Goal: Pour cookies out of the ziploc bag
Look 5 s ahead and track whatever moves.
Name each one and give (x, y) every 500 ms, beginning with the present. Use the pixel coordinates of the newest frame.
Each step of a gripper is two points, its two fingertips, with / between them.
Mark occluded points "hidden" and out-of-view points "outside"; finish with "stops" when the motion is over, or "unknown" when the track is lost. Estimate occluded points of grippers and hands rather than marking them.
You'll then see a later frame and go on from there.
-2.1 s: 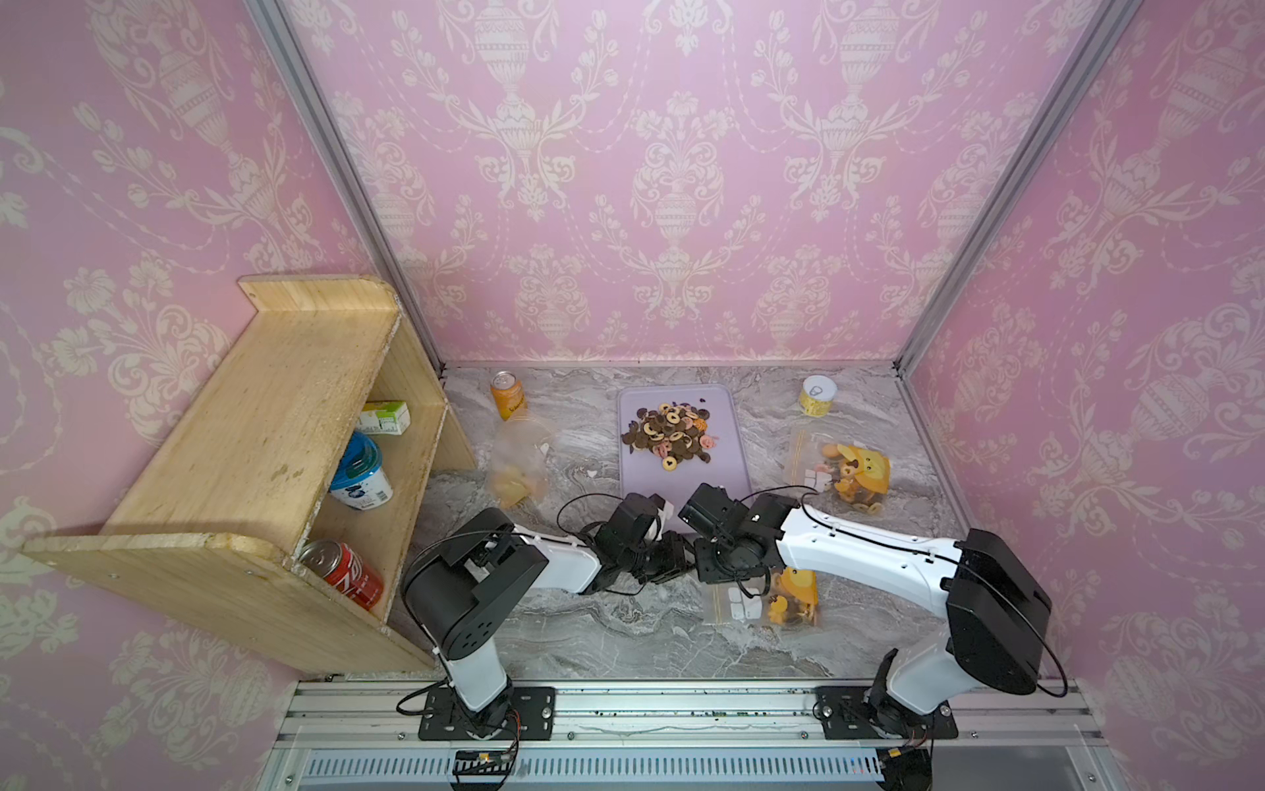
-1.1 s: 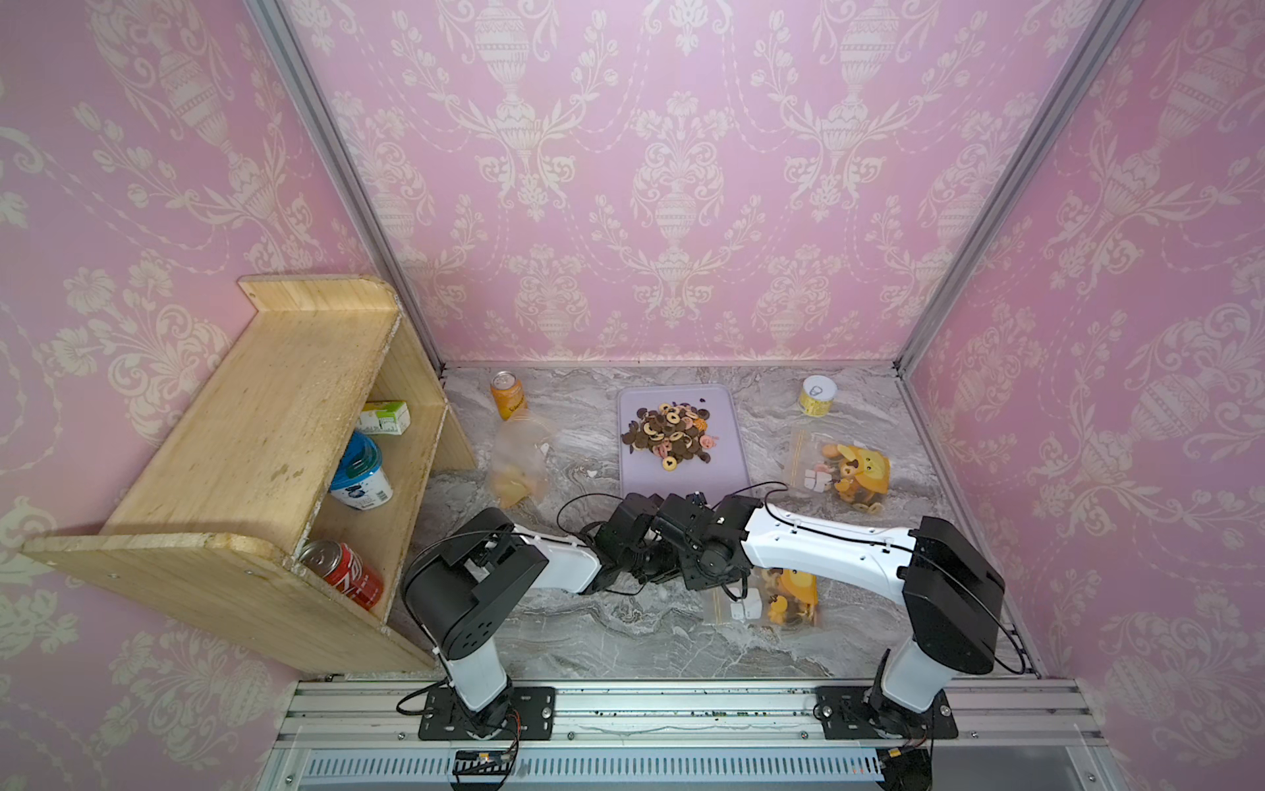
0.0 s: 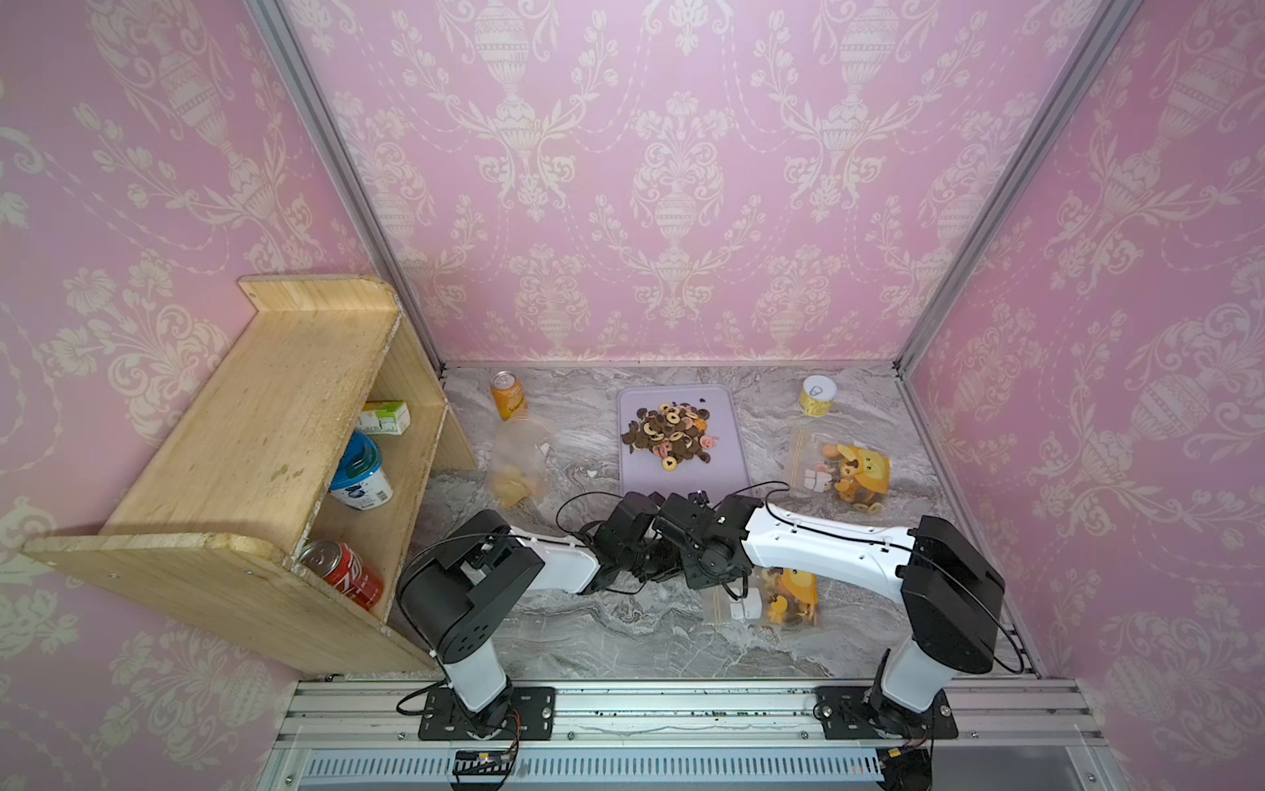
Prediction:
robot's left gripper: (693, 566)/(705, 560) (693, 565)/(706, 559) (689, 566)/(707, 558) (707, 565)/(720, 560) (714, 564)/(722, 561) (722, 565)/(728, 563) (726, 563)/(727, 562) (729, 556)/(730, 556) (726, 559)/(727, 559) (718, 550)/(718, 550) (696, 542)/(696, 542)
robot's right gripper: (706, 572)/(713, 570) (722, 577)/(723, 577) (726, 572)/(727, 572) (723, 570)/(724, 571) (726, 570)/(726, 570) (728, 572)/(728, 573) (731, 569)/(732, 569) (737, 560)/(738, 560) (748, 550)/(748, 550) (755, 529)/(756, 529) (761, 519)/(762, 519)

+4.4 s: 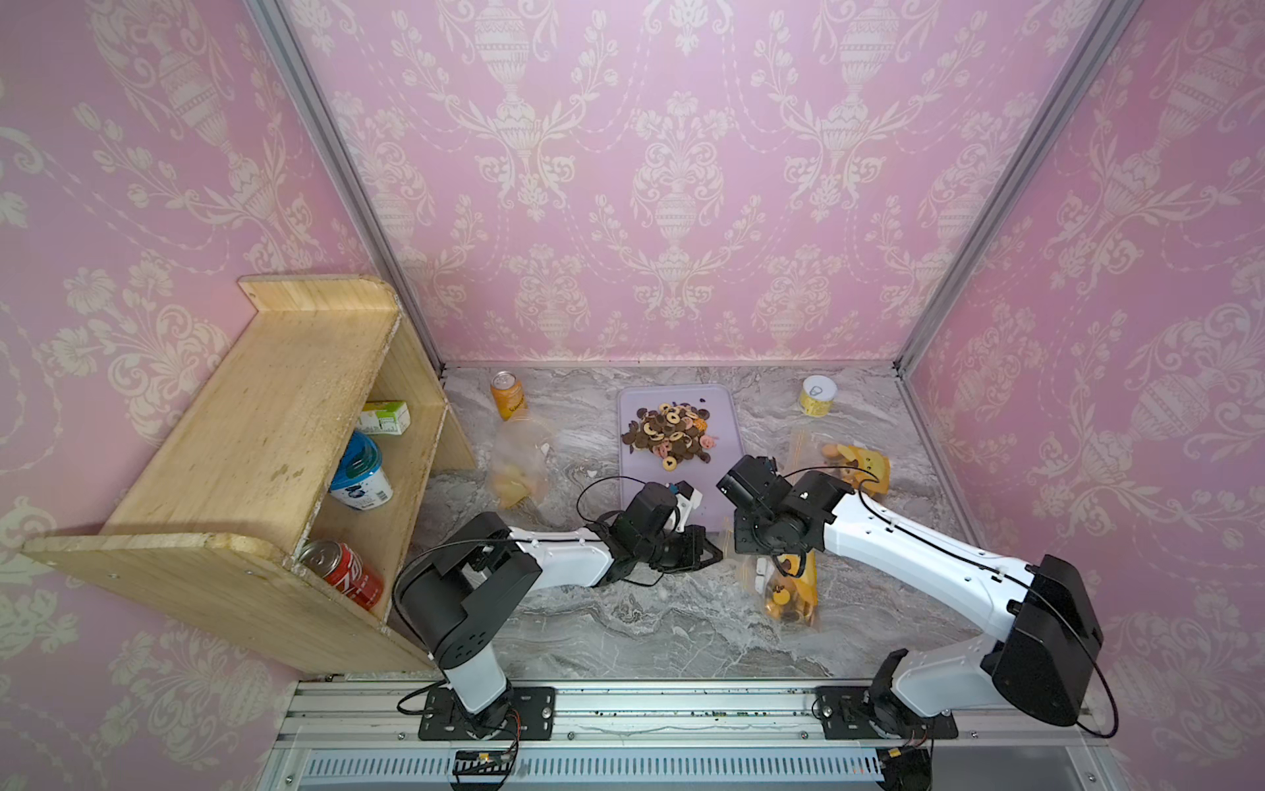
clear ziploc bag of cookies: (781, 581) (770, 574) (759, 568) (753, 566) (753, 566) (757, 566) (761, 568) (761, 568) (763, 568) stops
robot's left gripper: (721, 557)/(721, 557) (696, 543)/(697, 543) (688, 539)/(696, 539) (669, 528)/(692, 532) (690, 547)/(709, 553) (720, 557)/(735, 563) (723, 563)/(735, 568) (727, 580)/(742, 588) (738, 576)/(739, 577) (760, 558)/(761, 559) (794, 537)/(795, 538)
robot's right gripper: (756, 536)/(756, 536) (761, 520)/(762, 520) (751, 523)/(751, 522) (724, 528)/(725, 528) (719, 529)/(720, 529) (716, 532)/(717, 532) (728, 536)/(775, 545) (761, 555)/(811, 573) (773, 565)/(822, 586) (780, 570)/(828, 591) (801, 568)/(850, 591)

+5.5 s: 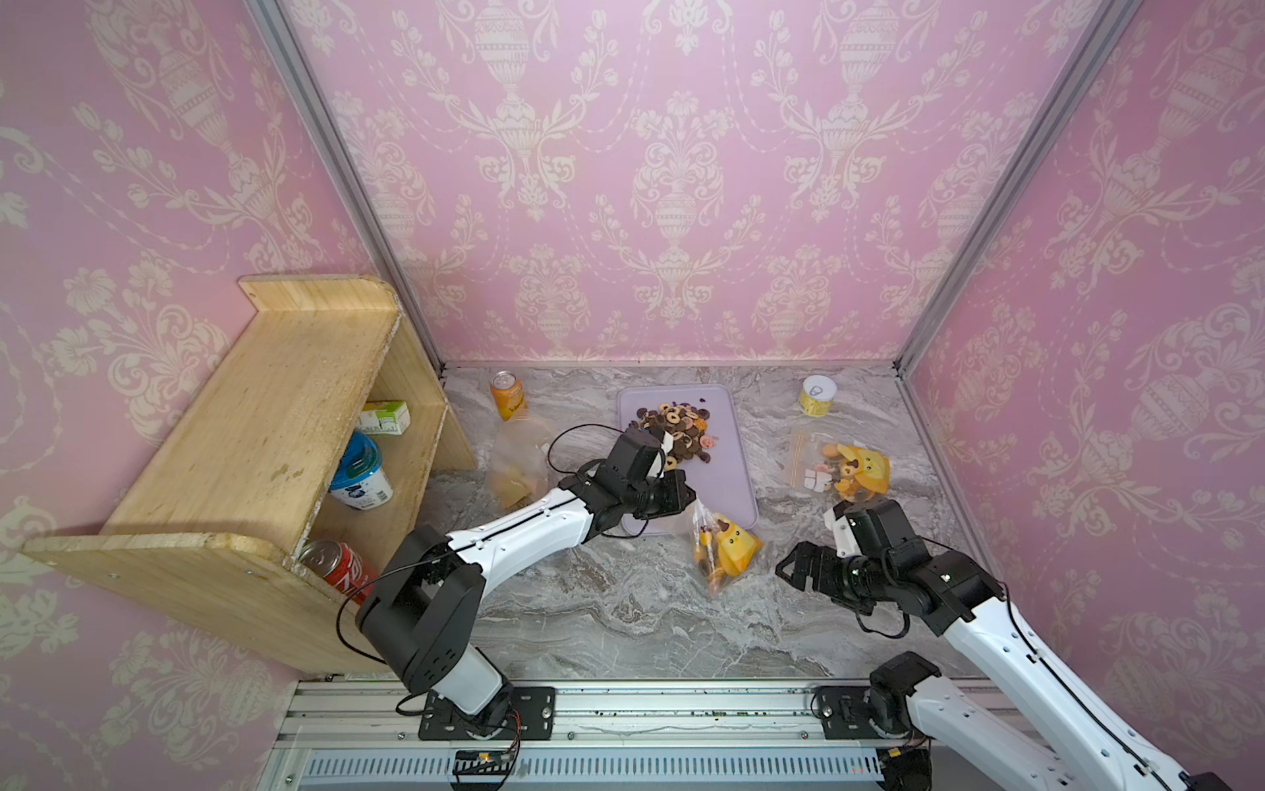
clear ziploc bag of cookies: (723, 546) (706, 546) (713, 551) (725, 554) (780, 534) (748, 542) (716, 550) (702, 552) (692, 552) (682, 553) (678, 551)
robot's left gripper: (695, 497)/(695, 497) (691, 493)/(692, 493) (691, 493)/(692, 493) (738, 518)/(739, 518) (786, 491)/(787, 491) (708, 535)/(709, 535) (678, 522)/(679, 522) (675, 523)/(676, 523) (666, 514)/(667, 514) stops
robot's right gripper: (777, 570)/(820, 588) (721, 579)/(763, 589) (682, 585)/(732, 572) (792, 541)/(843, 553) (809, 556)/(863, 573) (785, 554)/(835, 570) (742, 552)/(784, 569) (720, 569)/(755, 586) (678, 554)/(711, 568) (679, 548)/(713, 561) (672, 595)/(706, 605)

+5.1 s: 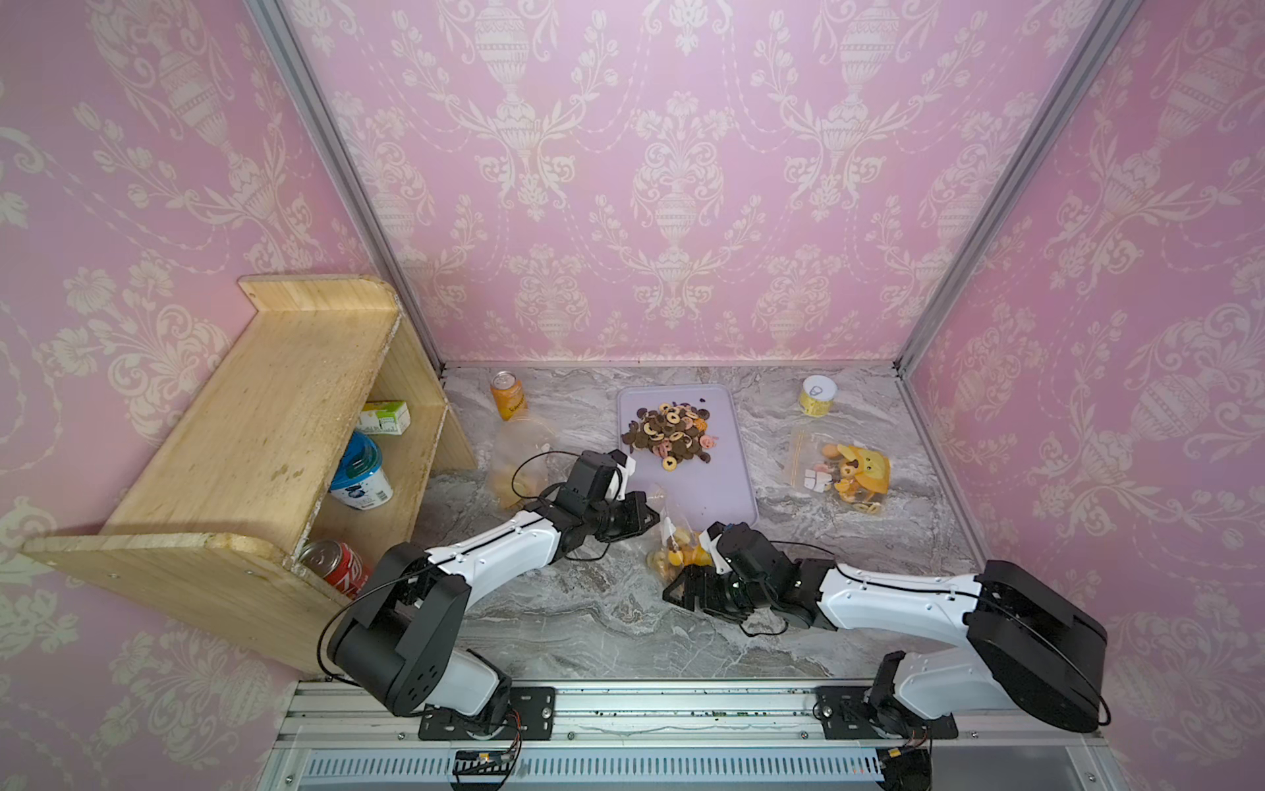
robot's left gripper: (658, 519)/(658, 519) (652, 511)/(653, 511) (638, 514)/(639, 514) (639, 517)/(640, 517) (639, 517)/(640, 517) (641, 518)/(641, 517) (654, 518)/(655, 518) (637, 544)/(638, 544) (632, 554)/(645, 551) (640, 564)/(650, 562) (654, 575)/(660, 574)
robot's right gripper: (664, 595)/(696, 605) (638, 542)/(661, 557) (673, 552)/(696, 561) (656, 592)/(675, 594) (651, 595)/(659, 596) (659, 583)/(659, 583) (697, 549)/(698, 549) (704, 548)/(705, 548) (702, 550)/(705, 550) (700, 553)/(726, 558) (700, 571)/(725, 575)

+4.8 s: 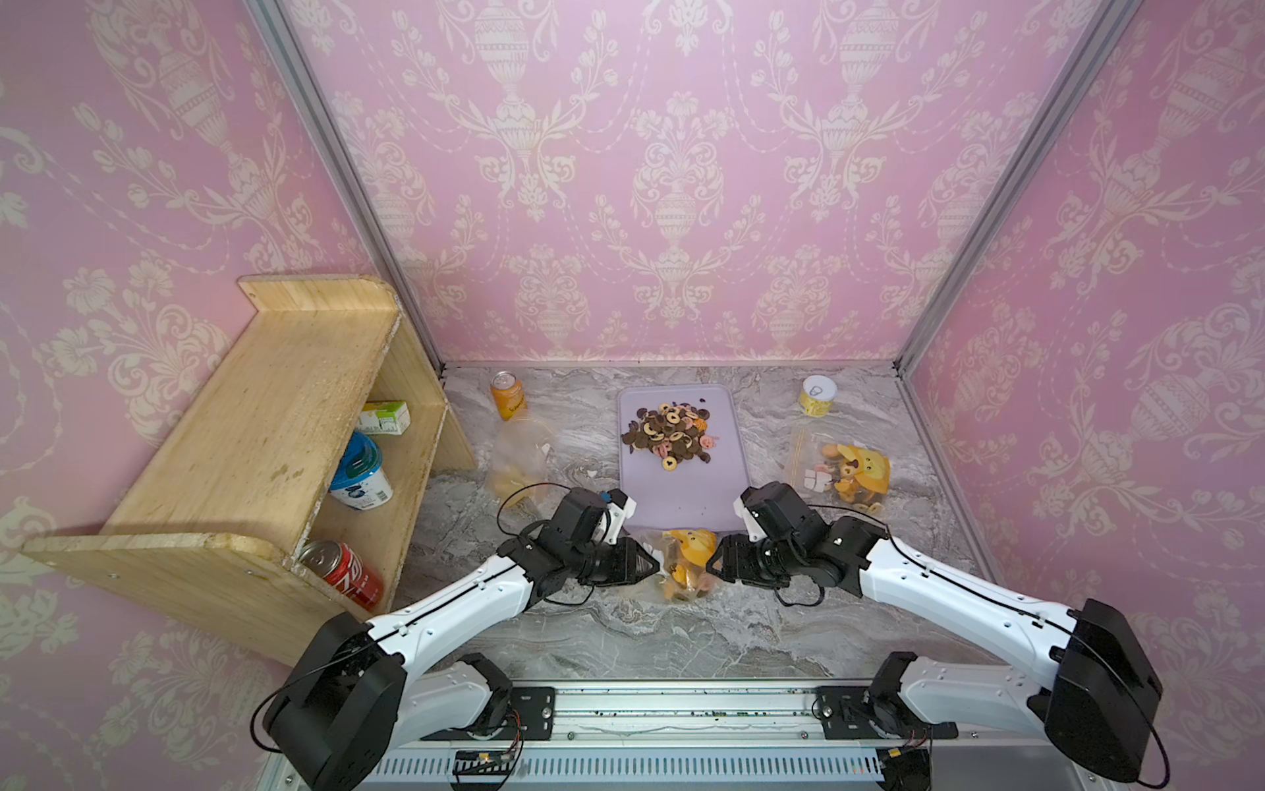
clear ziploc bag of cookies: (682, 562) (680, 562) (705, 521) (727, 480) (741, 448) (728, 451) (723, 446) (723, 434) (722, 425) stops
robot's left gripper: (650, 570)/(659, 569) (658, 572)/(659, 572) (689, 519)/(690, 519) (726, 452)/(727, 452) (740, 414)/(740, 414) (713, 441)/(714, 441) (699, 437)/(700, 436) (703, 418)/(704, 418) (701, 410)/(702, 410) (700, 416)/(700, 416) (700, 421)/(700, 421)
robot's right gripper: (707, 567)/(732, 572) (702, 570)/(705, 571) (724, 534)/(725, 535) (768, 471)/(769, 471) (771, 437)/(771, 437) (761, 437)/(762, 438) (762, 418)/(762, 419) (756, 409)/(756, 409) (744, 397)/(745, 397) (732, 395)/(732, 395) (726, 395)/(726, 396)

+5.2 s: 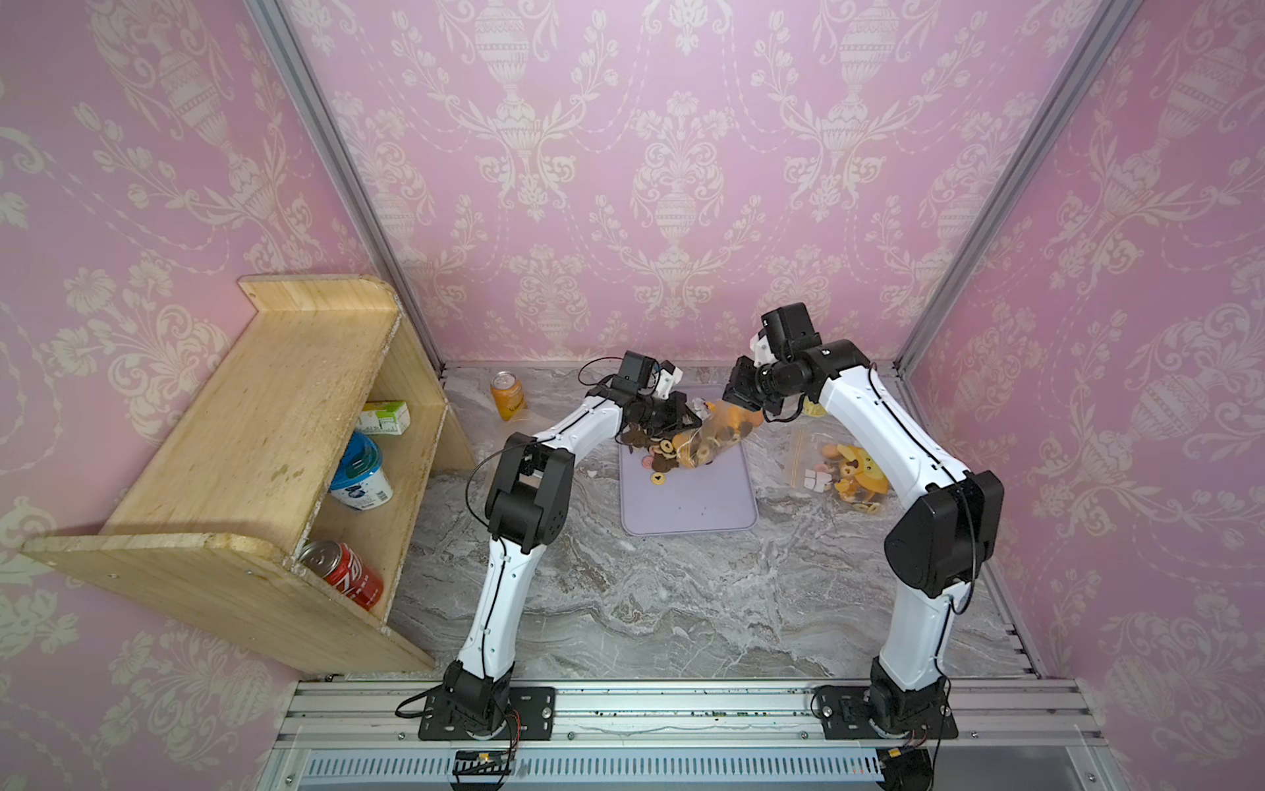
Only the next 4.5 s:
robot's left gripper: (698, 422)/(699, 422) (698, 418)/(699, 418) (692, 412)/(693, 412) (685, 427)/(689, 425) (682, 431)/(686, 428) (677, 440)/(681, 438) (664, 419)/(667, 417) (658, 408)/(666, 402) (639, 426)/(667, 408) (621, 438)/(656, 422)
robot's right gripper: (725, 395)/(725, 395) (726, 387)/(727, 387) (724, 379)/(724, 380) (715, 385)/(716, 385) (706, 387)/(707, 387) (705, 407)/(705, 407) (701, 395)/(702, 395) (714, 370)/(714, 370) (718, 382)/(719, 382) (728, 391)/(729, 391)

